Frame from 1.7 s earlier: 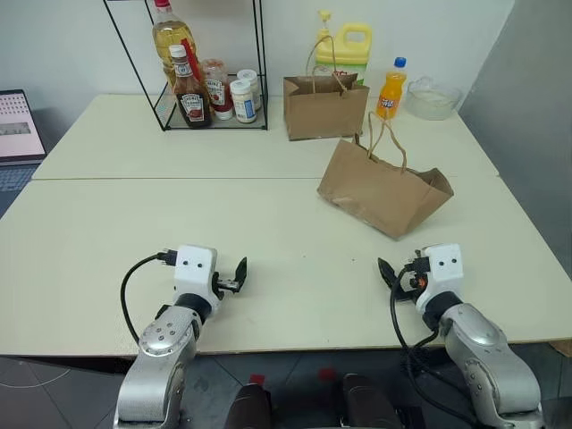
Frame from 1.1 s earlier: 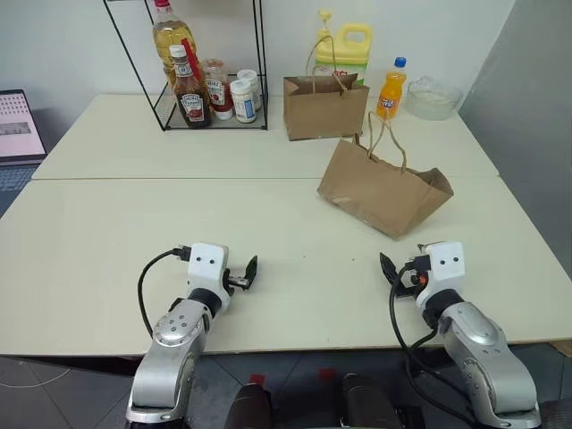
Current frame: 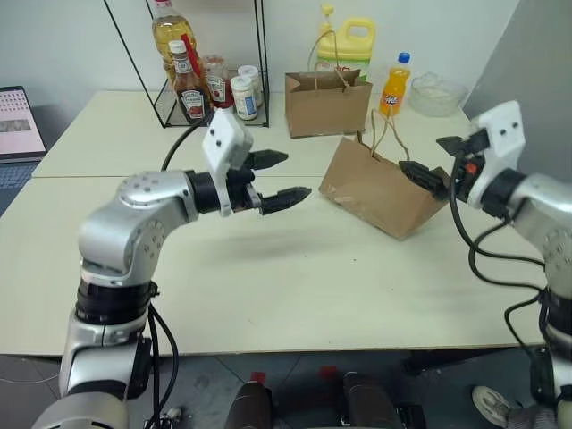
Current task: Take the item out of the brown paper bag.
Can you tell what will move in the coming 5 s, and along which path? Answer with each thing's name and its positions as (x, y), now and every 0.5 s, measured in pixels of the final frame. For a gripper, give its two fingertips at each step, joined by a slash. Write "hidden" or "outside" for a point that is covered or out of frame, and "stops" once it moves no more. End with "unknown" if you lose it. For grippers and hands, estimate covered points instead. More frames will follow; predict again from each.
brown paper bag: (384, 188) (384, 188) (384, 188) (384, 188) (386, 186) (386, 182) (352, 185) (312, 188) (295, 187) (290, 189) (290, 186)
left gripper: (312, 189)/(289, 156) (307, 186)/(284, 152) (302, 183)/(278, 150) (298, 182)/(273, 149) (298, 178)/(273, 145) (299, 175)/(273, 143) (284, 185)/(256, 156) (267, 196)/(235, 171) (258, 202)/(223, 178) (257, 204)/(222, 180) (248, 188)/(216, 163)
right gripper: (399, 162)/(436, 140) (373, 151)/(404, 136) (355, 141)/(381, 130) (362, 145)/(382, 137) (359, 137)/(367, 132) (364, 126)/(368, 123) (328, 131)/(332, 128) (283, 137)/(287, 134) (260, 146)/(264, 142) (259, 160)/(266, 148) (299, 162)/(319, 129)

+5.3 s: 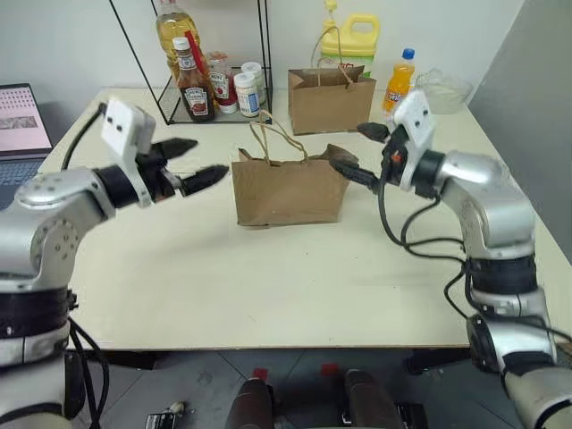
brown paper bag: (290, 186) (290, 186) (292, 195) (294, 206) (298, 248) stops
left gripper: (229, 168)/(198, 142) (260, 113)/(225, 93) (275, 157)/(261, 127) (288, 201)/(287, 165) (285, 234)/(289, 193) (263, 290)/(286, 245) (282, 306)/(306, 270) (304, 292)/(310, 273) (305, 266)/(305, 262) (309, 262)/(309, 258) (312, 258)/(311, 255)
right gripper: (329, 161)/(357, 127) (348, 208)/(385, 187) (359, 201)/(399, 183) (367, 191)/(407, 176) (368, 198)/(405, 181) (351, 261)/(374, 229) (360, 277)/(380, 243) (364, 305)/(377, 262) (346, 321)/(347, 280) (337, 317)/(335, 301) (318, 307)/(314, 294)

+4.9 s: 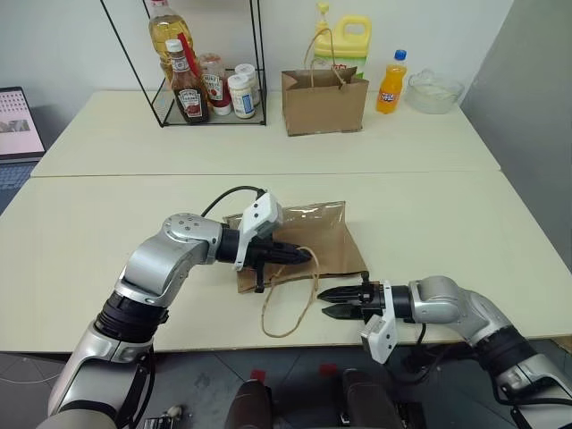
brown paper bag: (295, 245) (292, 243) (293, 241) (293, 238) (293, 234) (297, 230) (299, 233) (298, 233) (298, 233) (298, 231) (294, 230)
left gripper: (312, 258)/(311, 255) (310, 258)/(309, 255) (309, 228)/(309, 225) (308, 198)/(308, 195) (309, 167)/(308, 163) (312, 157)/(311, 153) (314, 160)/(313, 157) (312, 158)/(311, 155) (309, 156)/(308, 152) (313, 156)/(312, 152) (320, 156)/(319, 152)
right gripper: (322, 310)/(317, 297) (302, 295)/(300, 283) (303, 293)/(302, 284) (303, 290)/(303, 285) (305, 290)/(305, 284) (310, 296)/(313, 273) (349, 315)/(350, 275) (322, 275)/(333, 236) (269, 233)/(271, 229) (302, 233)/(305, 220) (291, 245)/(299, 217)

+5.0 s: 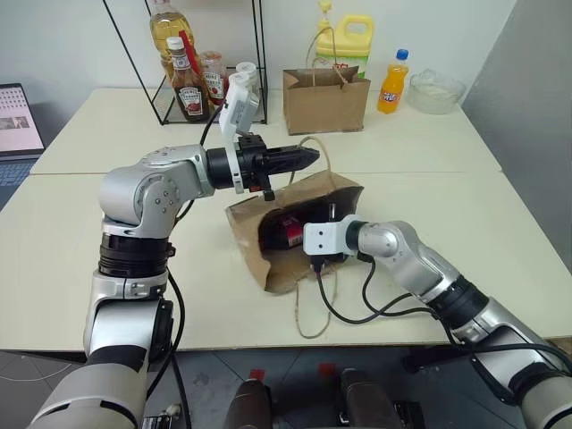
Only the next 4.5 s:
brown paper bag: (294, 230) (286, 226) (290, 223) (291, 211) (291, 211) (287, 209) (284, 207) (281, 200) (278, 190) (281, 169)
cola bottle with red cap: (295, 230) (291, 222) (296, 226) (356, 210) (398, 206) (383, 221) (375, 228) stops
left gripper: (320, 156)/(319, 152) (321, 154)/(320, 150) (307, 150)/(307, 147) (290, 145)/(290, 141) (295, 149)/(294, 146) (297, 150)/(296, 146) (293, 144)/(292, 141) (280, 134)/(267, 123) (246, 127)/(219, 112) (211, 153)/(180, 141)
right gripper: (291, 245)/(299, 217) (285, 238)/(288, 211) (288, 244)/(296, 214) (349, 237)/(372, 195) (391, 222)/(414, 192) (382, 237)/(396, 207) (379, 246)/(393, 209) (374, 236)/(399, 199) (370, 231)/(402, 201) (366, 229)/(401, 202)

